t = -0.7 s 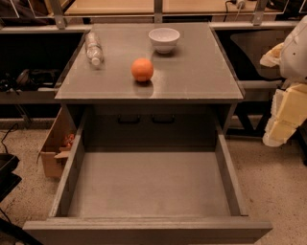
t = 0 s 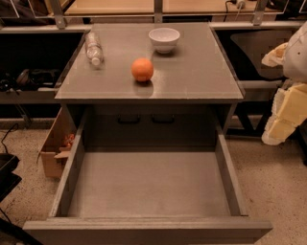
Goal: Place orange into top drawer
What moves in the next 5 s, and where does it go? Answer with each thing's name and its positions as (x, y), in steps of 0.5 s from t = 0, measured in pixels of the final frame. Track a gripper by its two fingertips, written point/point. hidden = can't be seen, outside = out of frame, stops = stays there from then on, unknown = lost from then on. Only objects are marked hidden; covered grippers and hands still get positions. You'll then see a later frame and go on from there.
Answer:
orange: (142, 70) (142, 70) (142, 70) (142, 70) (142, 70) (142, 70) (142, 70) (139, 70) (136, 71) (134, 70) (136, 66)
robot gripper: (270, 140)/(264, 61) (225, 115)/(230, 47) (190, 95)/(204, 33) (168, 83)/(188, 24) (163, 82)/(184, 26) (147, 78)/(171, 33) (130, 75)/(157, 39) (128, 78)/(150, 49) (127, 81)/(143, 59) (126, 83)/(139, 65) (129, 80)/(141, 60)

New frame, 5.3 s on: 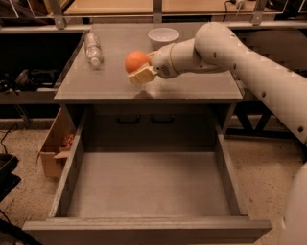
orange: (138, 64) (142, 77) (145, 111) (150, 151) (153, 179) (153, 180) (153, 180) (144, 190) (134, 199) stops
robot gripper: (130, 78)/(143, 57) (133, 93)/(148, 68) (135, 128)/(152, 102) (140, 167)/(156, 143) (143, 193)/(158, 173) (143, 194)/(158, 174) (144, 194)/(159, 174) (142, 201)/(163, 172) (139, 209)/(166, 170) (153, 197)/(183, 157) (179, 172)/(211, 133)

